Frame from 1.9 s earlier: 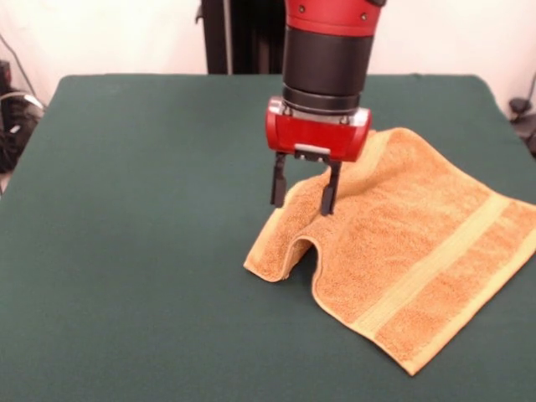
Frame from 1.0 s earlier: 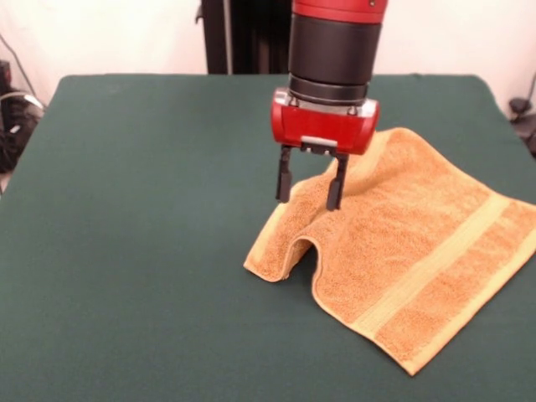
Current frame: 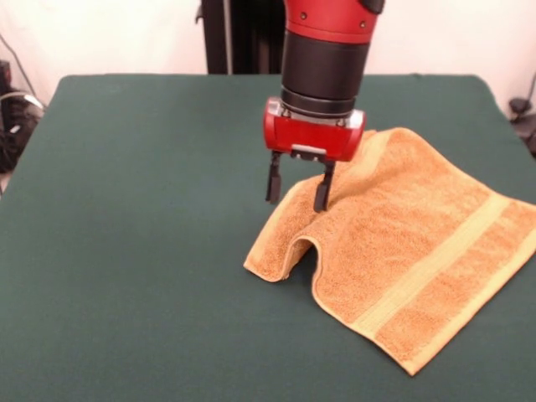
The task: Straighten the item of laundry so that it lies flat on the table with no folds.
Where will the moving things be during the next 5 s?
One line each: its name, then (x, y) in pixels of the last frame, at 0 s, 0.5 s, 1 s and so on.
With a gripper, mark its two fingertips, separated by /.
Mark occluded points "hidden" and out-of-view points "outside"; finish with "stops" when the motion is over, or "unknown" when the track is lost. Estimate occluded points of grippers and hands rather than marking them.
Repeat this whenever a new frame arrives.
orange towel: (399, 239) (399, 239) (398, 238) (398, 238) (398, 239) (398, 239) (391, 239) (379, 241) (374, 242) (370, 243) (339, 245)
gripper: (309, 209)/(274, 202) (298, 210)/(264, 203) (292, 232)/(260, 226) (289, 241)/(257, 235) (275, 242)/(275, 242) (275, 241)/(275, 241) (266, 234)/(266, 234) (243, 227)/(243, 227) (240, 226)/(240, 226) (234, 223)/(234, 223) (203, 217)/(203, 217)

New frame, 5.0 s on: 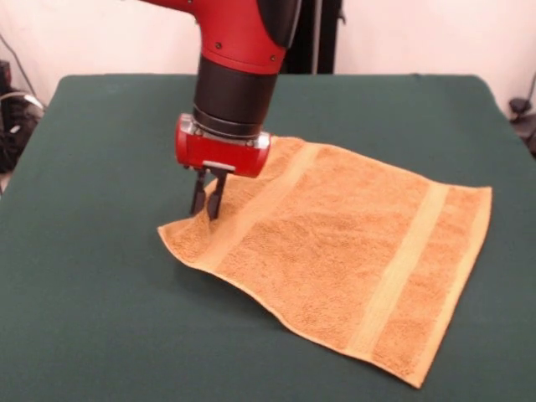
orange towel: (339, 245) (323, 245) stops
gripper: (208, 218)/(208, 218) (189, 214)/(189, 214) (205, 217)/(173, 210) (206, 217)/(172, 210) (198, 219)/(164, 212) (185, 240)/(153, 234) (185, 247)/(152, 242) (191, 247)/(158, 243) (215, 243)/(181, 239) (228, 232)/(194, 229) (228, 205)/(195, 201)

